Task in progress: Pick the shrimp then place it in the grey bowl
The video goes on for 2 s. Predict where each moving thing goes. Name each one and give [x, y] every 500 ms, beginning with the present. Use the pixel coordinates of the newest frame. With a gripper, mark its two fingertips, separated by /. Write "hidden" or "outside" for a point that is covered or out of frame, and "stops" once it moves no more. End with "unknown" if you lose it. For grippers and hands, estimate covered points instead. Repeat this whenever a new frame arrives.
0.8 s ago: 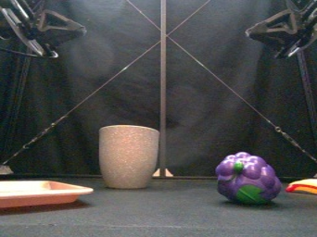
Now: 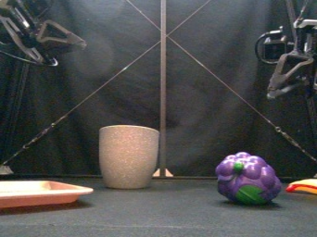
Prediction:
left gripper: [85, 46]/[84, 44] [89, 54]/[88, 51] [90, 56]/[90, 54] [89, 59]/[89, 56] [89, 60]/[89, 57]
right gripper: [268, 97]/[272, 97] [292, 131]/[310, 153] [307, 158]/[315, 171] [306, 173]/[315, 178] [305, 183]/[315, 182]

